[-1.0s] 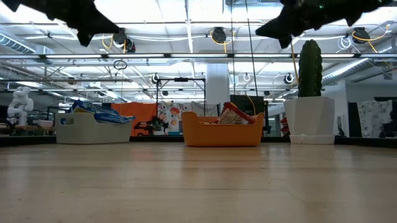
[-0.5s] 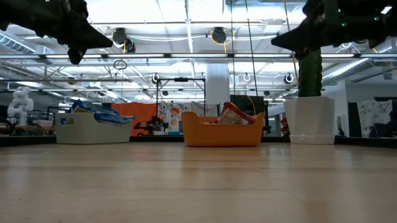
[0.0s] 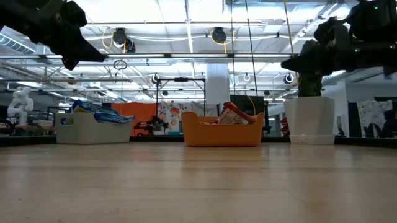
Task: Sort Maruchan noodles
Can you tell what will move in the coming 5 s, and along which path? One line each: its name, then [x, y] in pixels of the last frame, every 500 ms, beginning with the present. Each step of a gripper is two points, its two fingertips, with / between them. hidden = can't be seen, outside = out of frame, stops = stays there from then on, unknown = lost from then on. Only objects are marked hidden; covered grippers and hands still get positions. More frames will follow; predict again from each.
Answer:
robot's left gripper: [105, 60]/[105, 60] [103, 67]/[103, 66] [108, 67]/[107, 66] [100, 64]/[100, 64] [96, 63]/[96, 62] [95, 62]/[95, 62] [95, 62]/[95, 62] [94, 64]/[94, 64] [96, 58]/[96, 58] [101, 62]/[101, 62] [97, 59]/[97, 59]
robot's right gripper: [282, 62]/[282, 62] [285, 70]/[285, 70] [286, 71]/[286, 71] [287, 66]/[287, 66] [291, 62]/[291, 62] [301, 52]/[301, 52] [307, 47]/[307, 47] [308, 50]/[308, 50] [304, 56]/[304, 56] stops

